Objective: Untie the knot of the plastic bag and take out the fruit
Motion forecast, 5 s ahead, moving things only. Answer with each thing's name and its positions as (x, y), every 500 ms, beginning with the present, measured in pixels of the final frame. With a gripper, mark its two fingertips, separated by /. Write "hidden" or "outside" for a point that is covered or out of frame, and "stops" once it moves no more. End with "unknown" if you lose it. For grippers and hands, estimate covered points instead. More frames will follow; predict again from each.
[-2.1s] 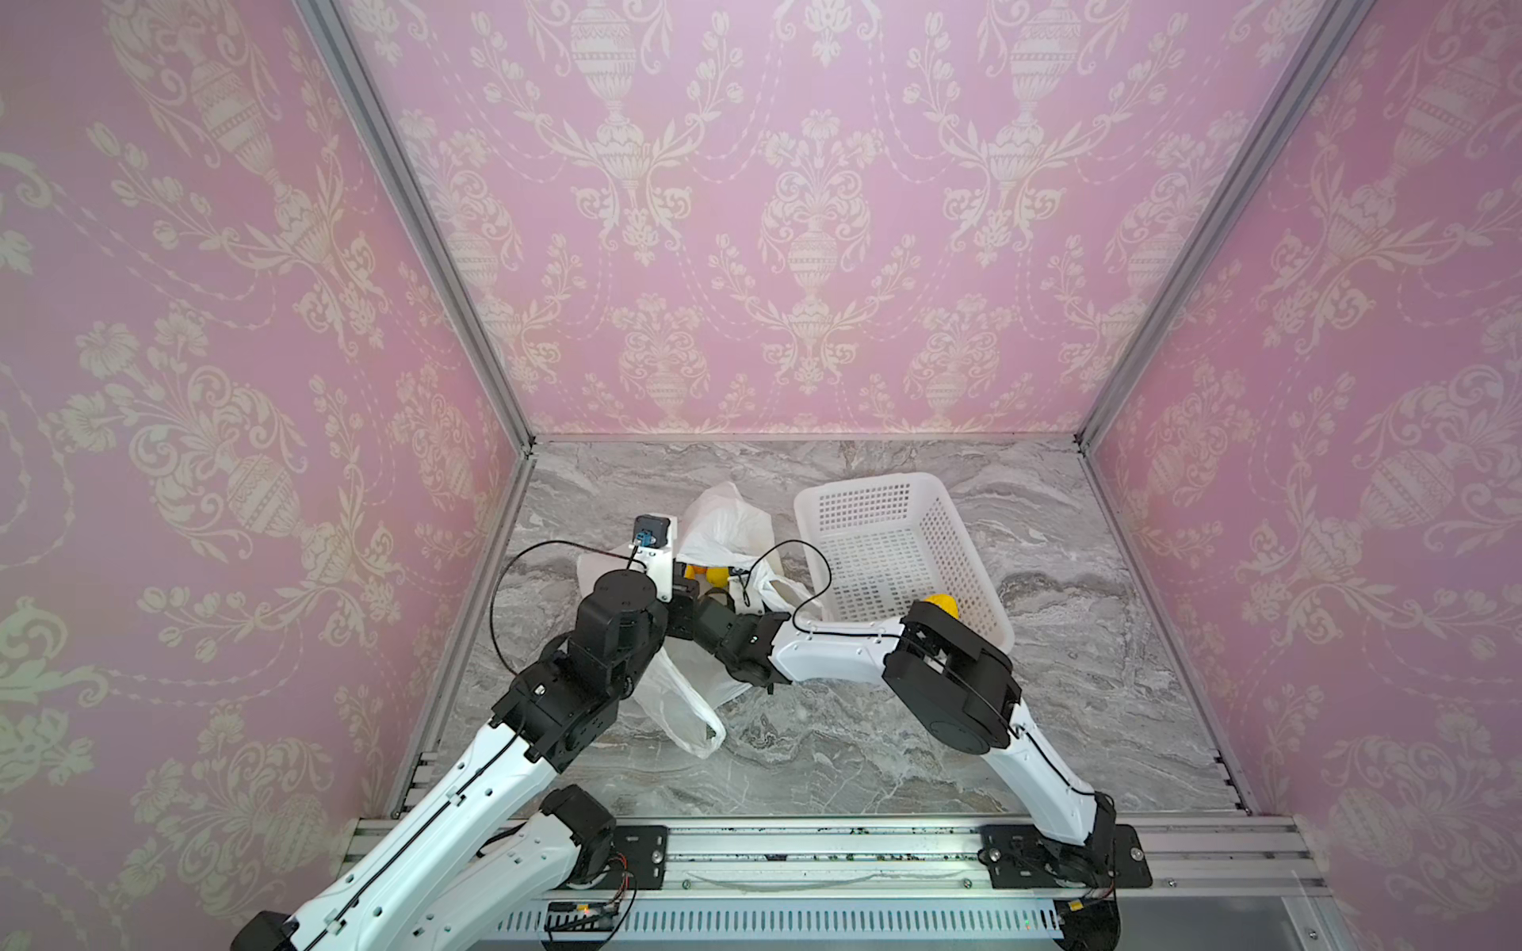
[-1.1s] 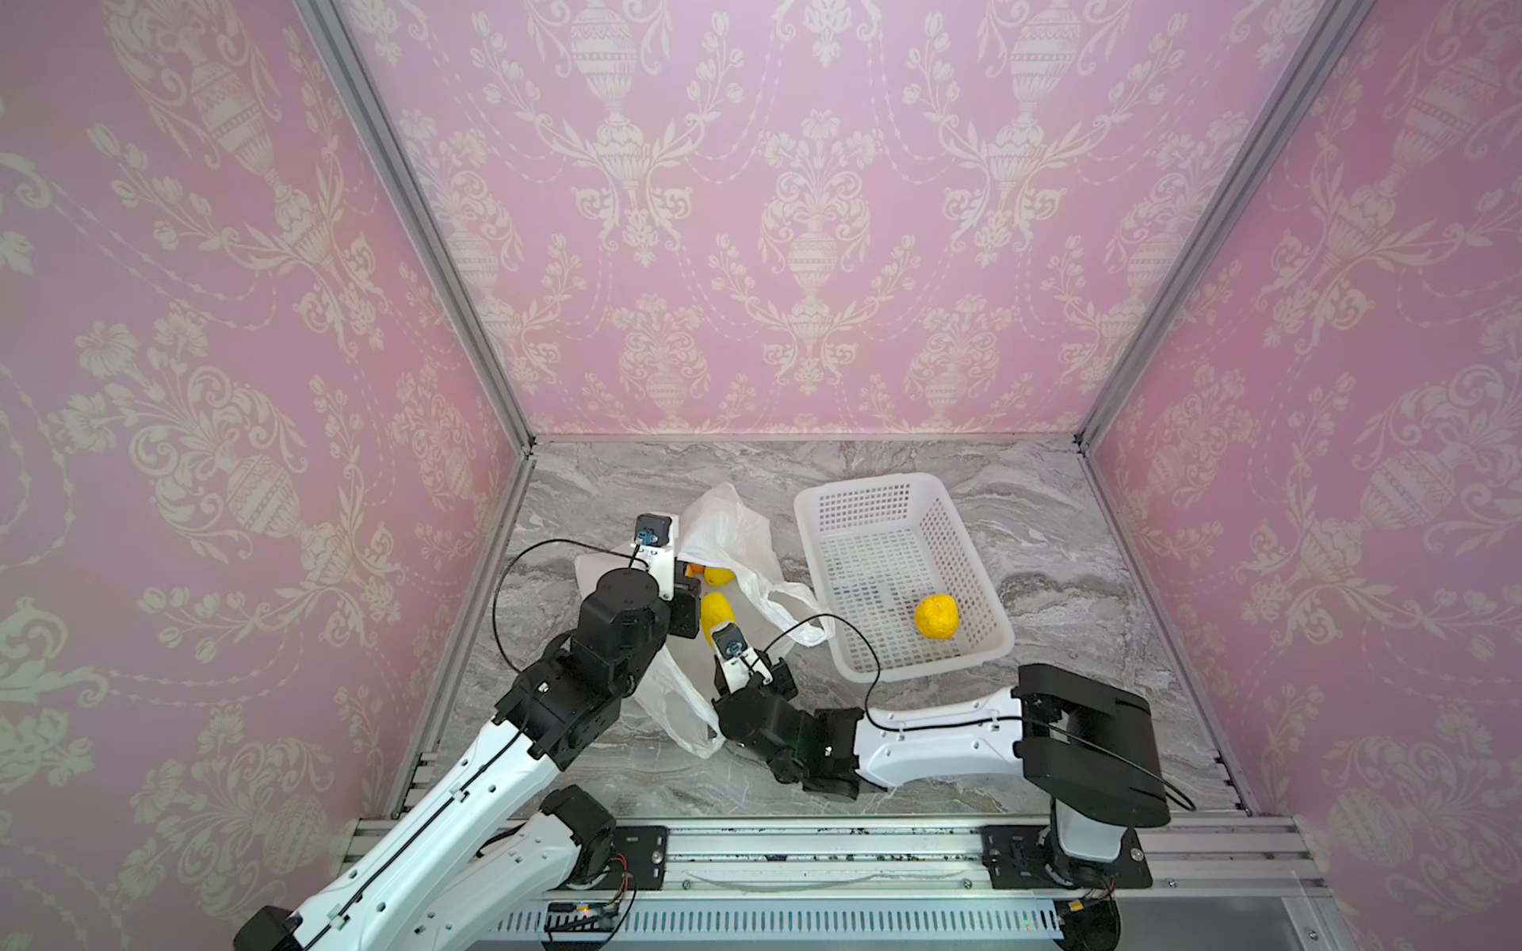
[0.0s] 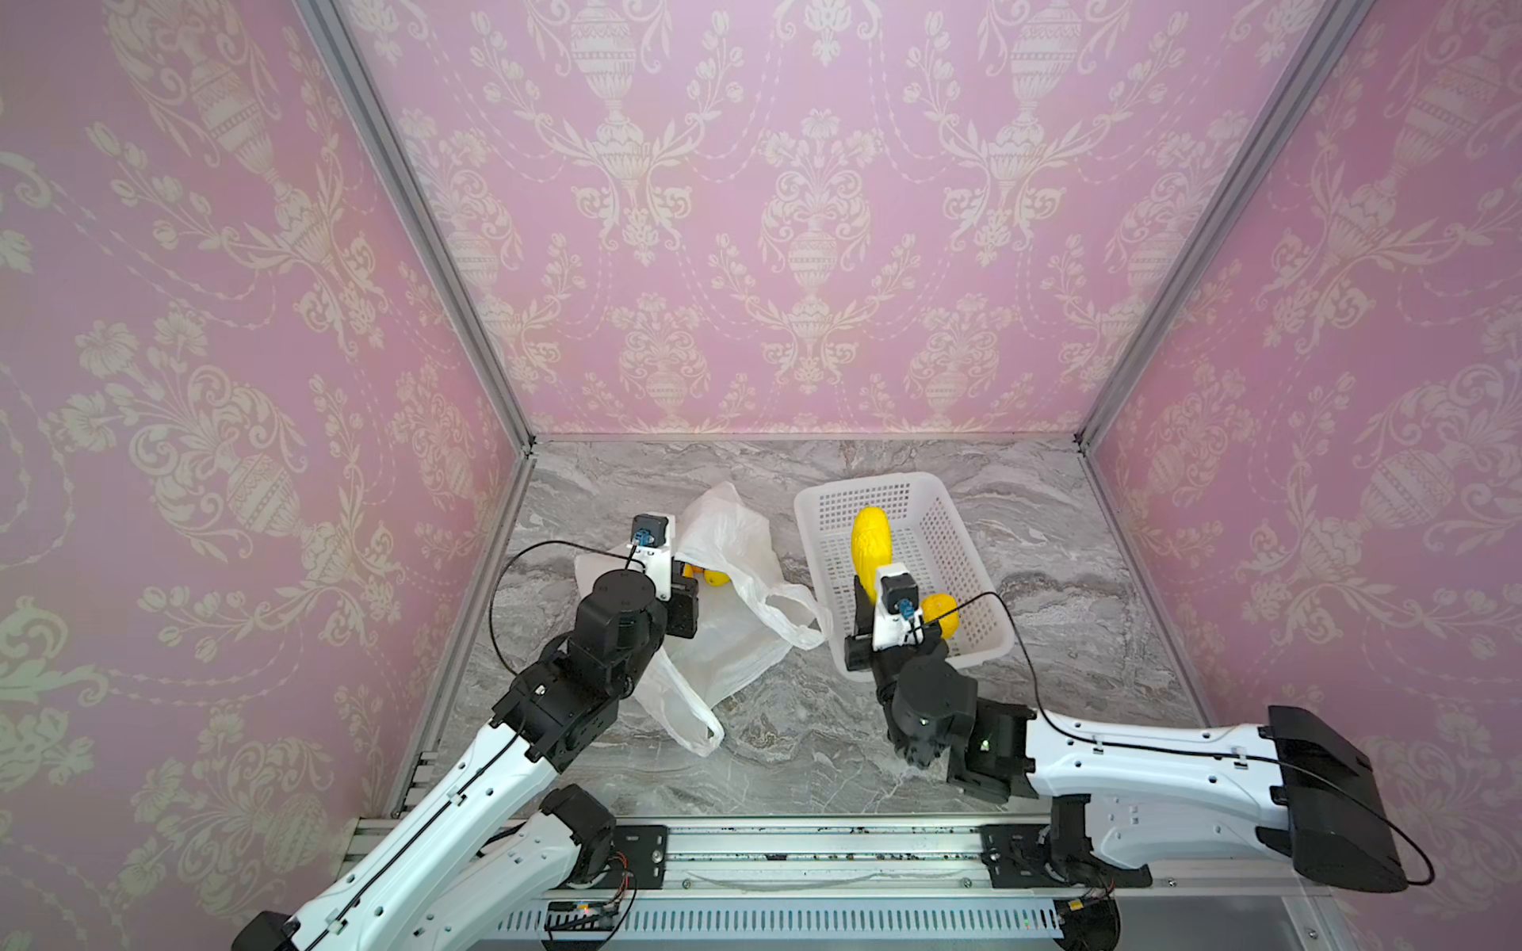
long yellow fruit: (873, 549) (900, 556) hidden hidden (882, 594) stops
robot's right gripper: (857, 580)/(878, 576) (896, 575)/(912, 577) (879, 591)/(895, 592) (873, 590)/(909, 596) (879, 579)/(923, 584) (807, 622)/(834, 606) (703, 674)/(717, 657) (694, 659)/(709, 649) (659, 630)/(690, 625) (642, 599)/(681, 603) (671, 601)/(688, 603)

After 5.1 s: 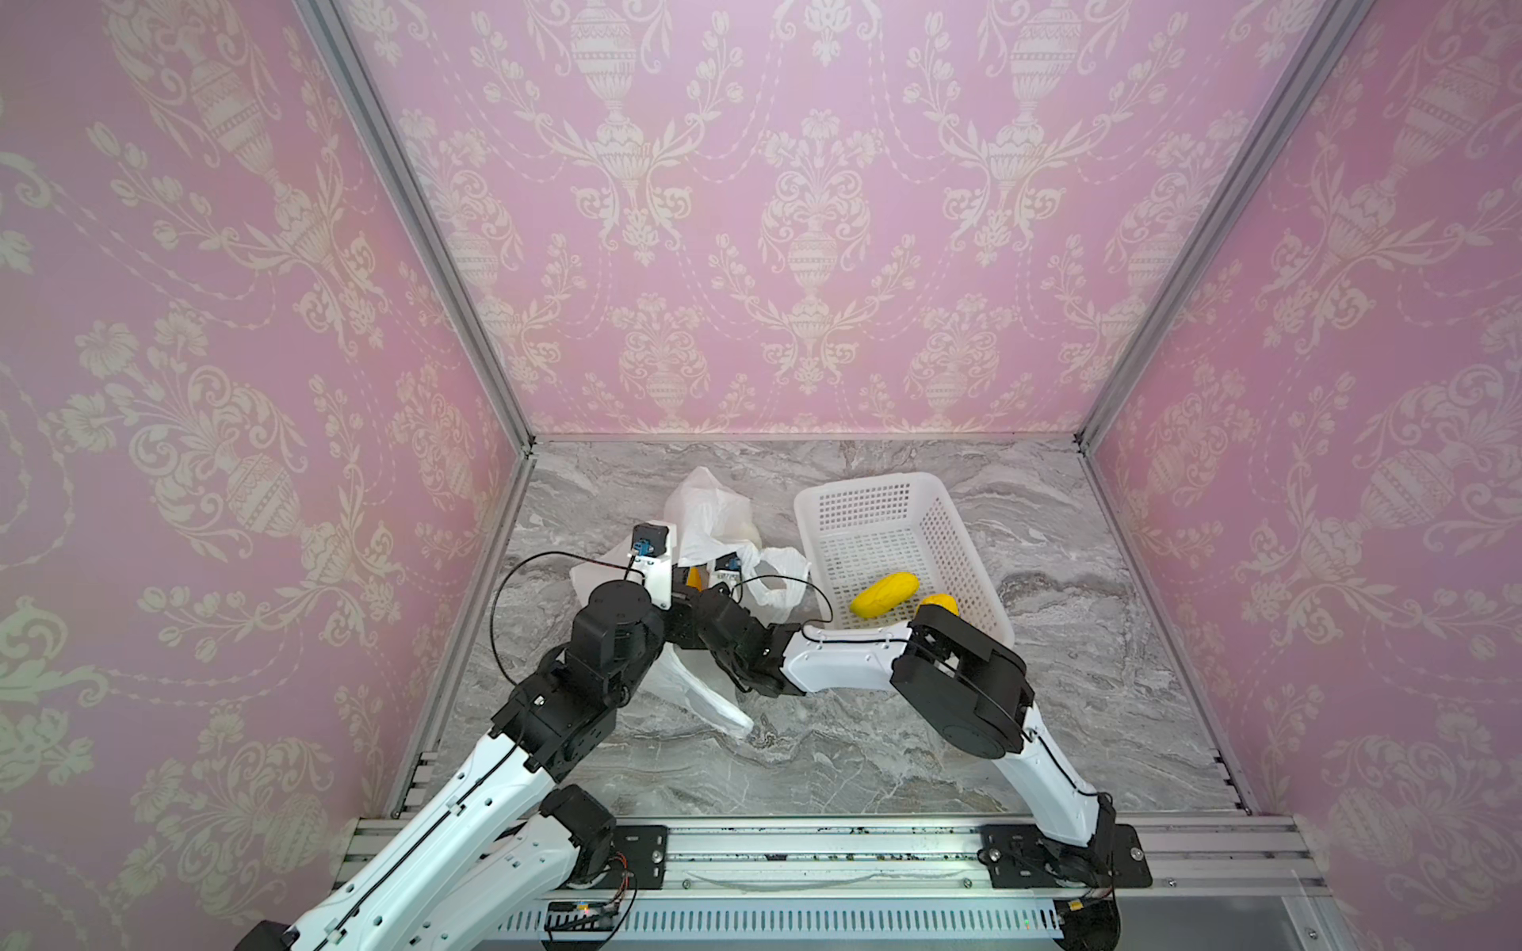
long golden-yellow fruit: (694, 580) (690, 587) (690, 590) (690, 578) (687, 578) (704, 611) (787, 599) hidden hidden (887, 559) (887, 559)
robot's right gripper: (680, 605)/(696, 606) (695, 633)/(709, 629) (676, 637)/(706, 630) (659, 594)/(700, 592) (672, 603)/(694, 601) (692, 632)/(715, 622) (771, 618)/(795, 607) (896, 559)/(920, 562) (876, 544)/(897, 548) (879, 554)/(918, 560) (845, 581)/(886, 569)

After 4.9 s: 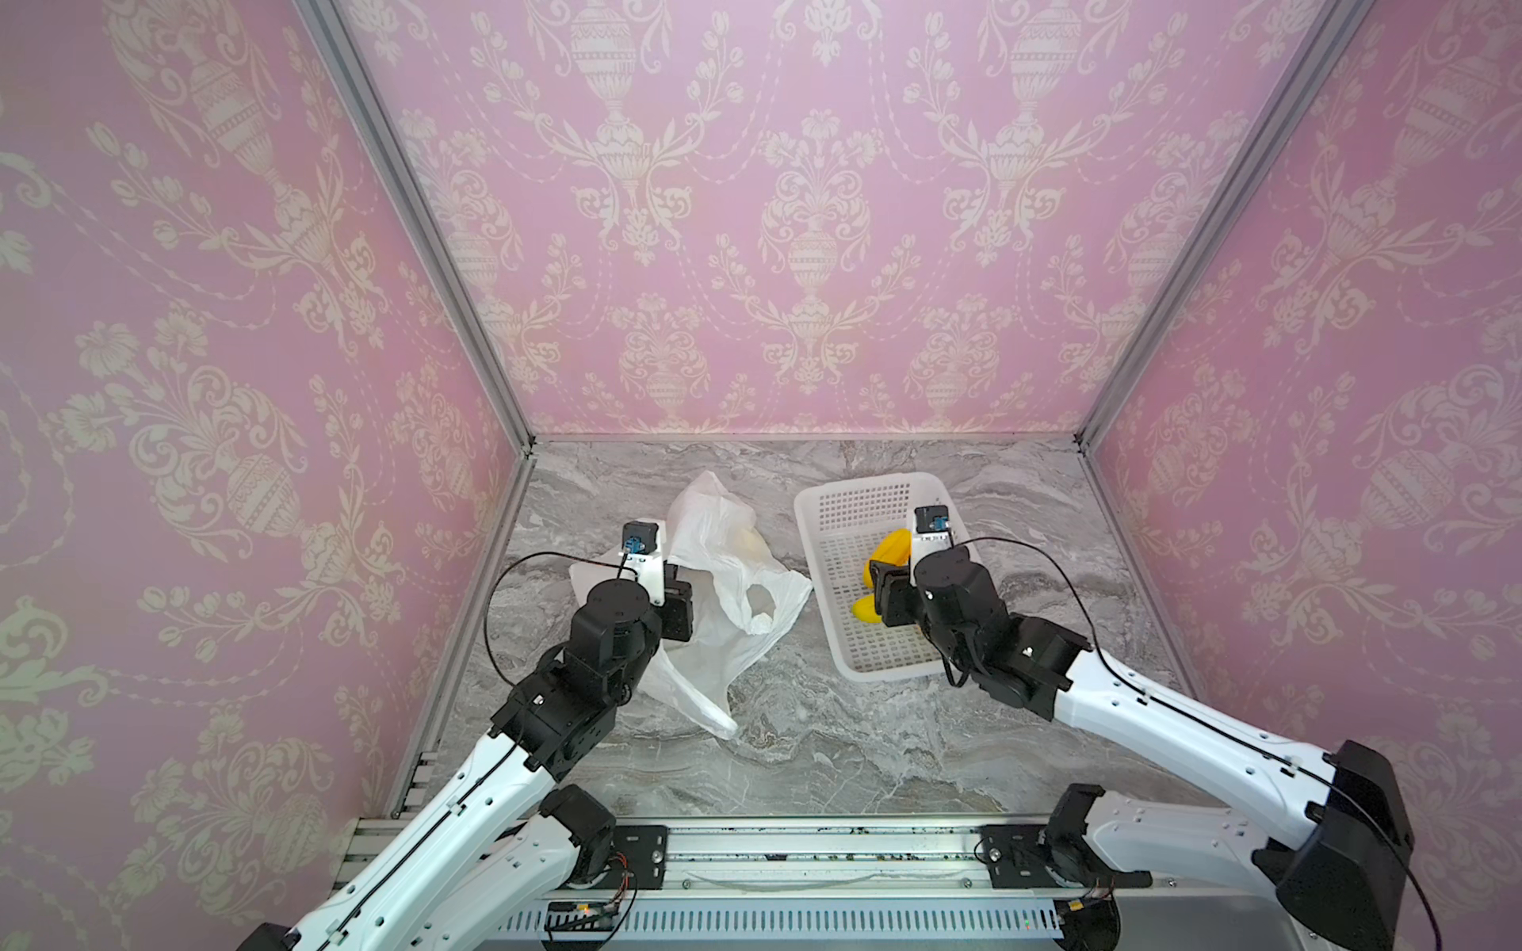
yellow mango: hidden hidden (742, 571) (751, 578) (749, 578) (749, 578) (749, 578) (749, 578) hidden (740, 580) (736, 601)
robot's right gripper: (872, 564)/(907, 560) (731, 623)/(779, 590) (769, 562)/(782, 557) (823, 564)/(857, 557) (774, 629)/(808, 607) (693, 684)/(714, 666) (722, 619)/(749, 611) (709, 591)/(759, 585) (746, 576)/(767, 575) (747, 598)/(764, 595) (735, 636)/(750, 627)

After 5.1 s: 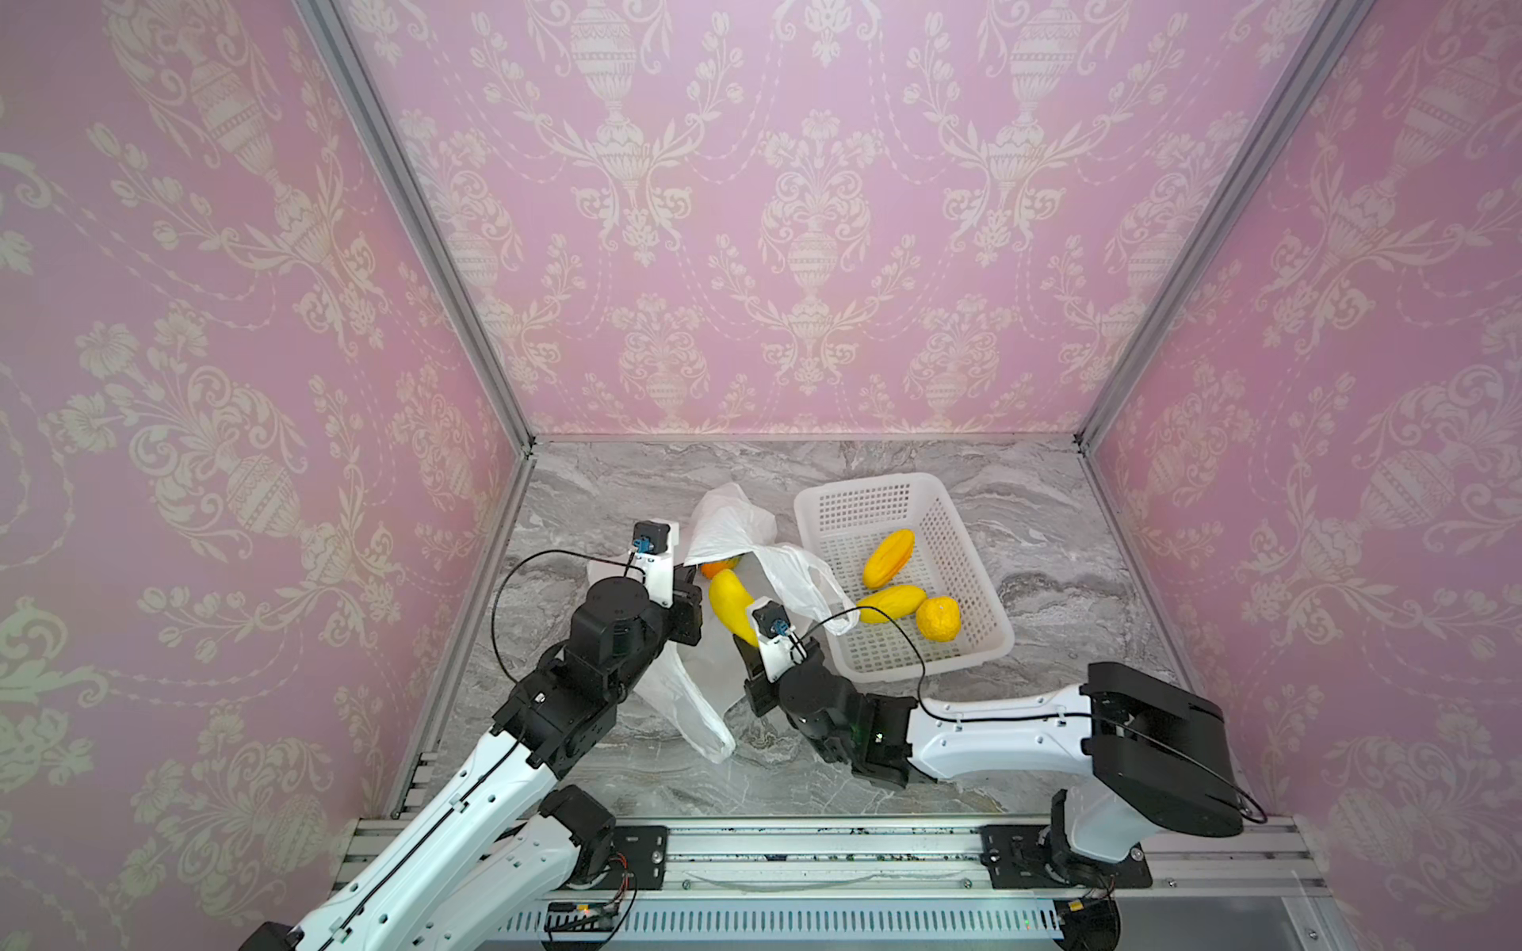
yellow mango: (735, 606) (844, 566) (898, 549) (904, 562) (909, 571) stops
robot's right gripper: (737, 635)/(752, 626) (822, 609)/(839, 602) (911, 572)/(926, 575) (904, 578)/(918, 581) (889, 585)/(923, 591) (875, 576)/(921, 572) (772, 662)/(795, 633) (700, 675)/(716, 654) (679, 635)/(714, 615) (709, 595)/(751, 585) (686, 591)/(735, 577)

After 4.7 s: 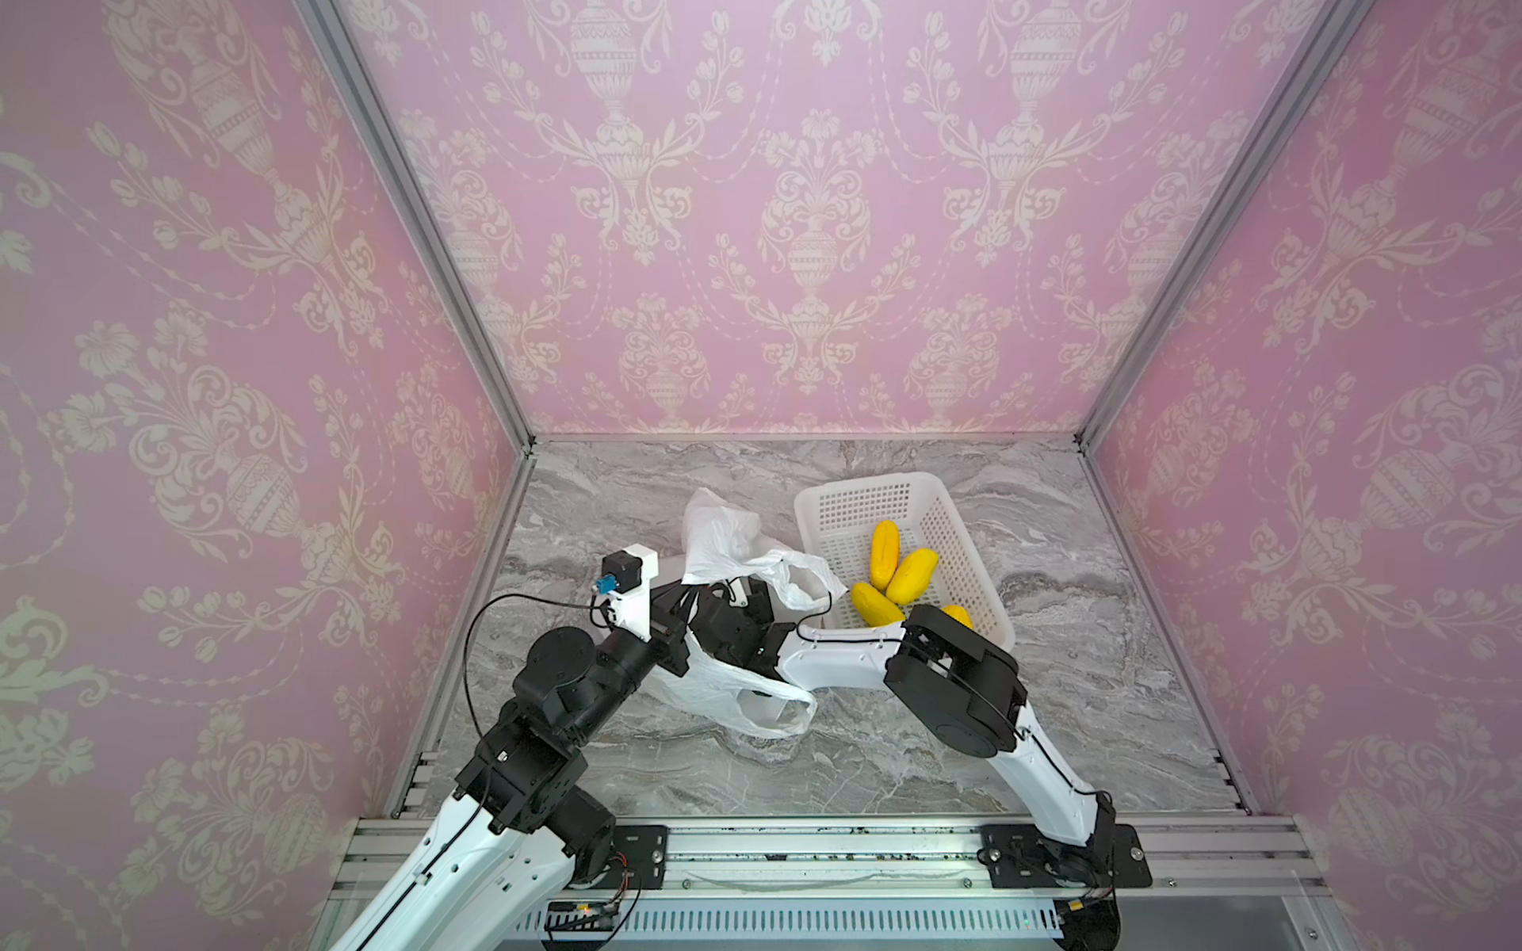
green and orange papaya: hidden hidden hidden (756, 613) (723, 643) (788, 604) (914, 534) (856, 546) (835, 557) stops
robot's left gripper: (699, 578)/(701, 579) (705, 588)/(706, 588) (702, 597)/(703, 598) (666, 576)/(668, 576) (660, 575)/(661, 575) stops
robot's right gripper: (703, 593)/(747, 581) (684, 582)/(731, 572) (726, 591)/(748, 587) (731, 615)/(753, 609) (720, 665)/(739, 651) (748, 676)/(766, 656) (911, 556)/(932, 556) (841, 564)/(858, 564) (824, 574)/(853, 575) (844, 570)/(886, 570) (831, 609)/(867, 582)

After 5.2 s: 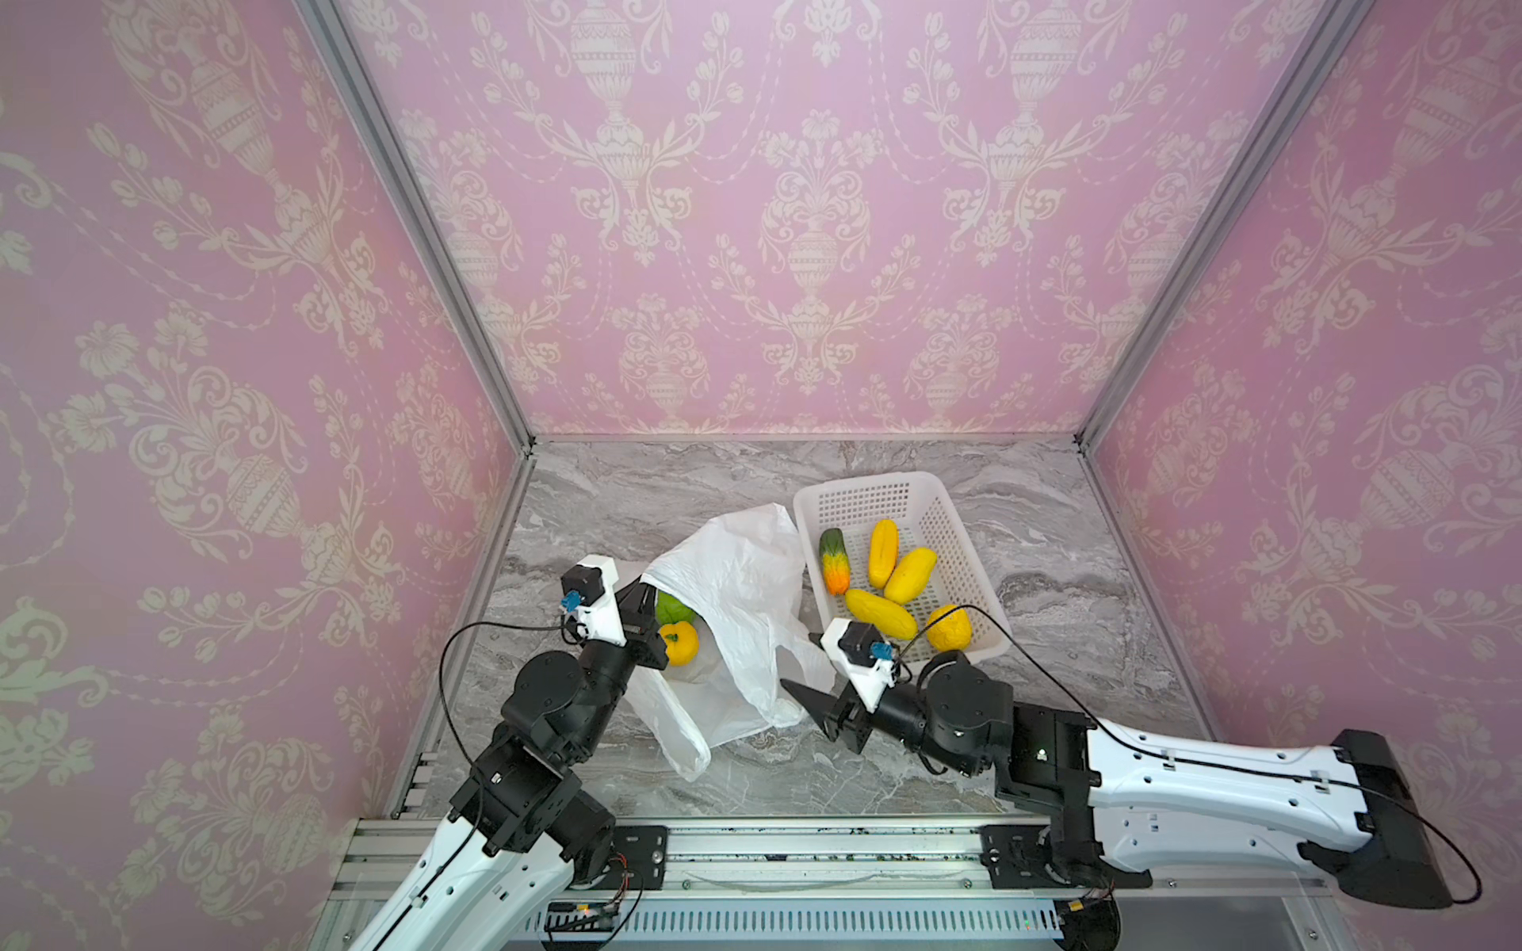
robot's left gripper: (655, 573)/(656, 573) (656, 574)/(658, 574) (656, 574)/(658, 574) (662, 574)/(663, 574) (667, 575)/(668, 576) (671, 577)/(672, 577) (672, 577)/(673, 577) (654, 579)/(655, 579) (665, 580)/(666, 581) (699, 593)/(700, 594) (697, 599)/(699, 600)
robot's right gripper: (782, 680)/(808, 640) (693, 718)/(705, 696) (703, 666)/(720, 649) (681, 658)/(721, 631) (695, 611)/(743, 593) (688, 599)/(740, 582) (708, 608)/(733, 597) (718, 647)/(735, 636) (677, 640)/(713, 619) (683, 586)/(736, 569) (689, 580)/(730, 569)

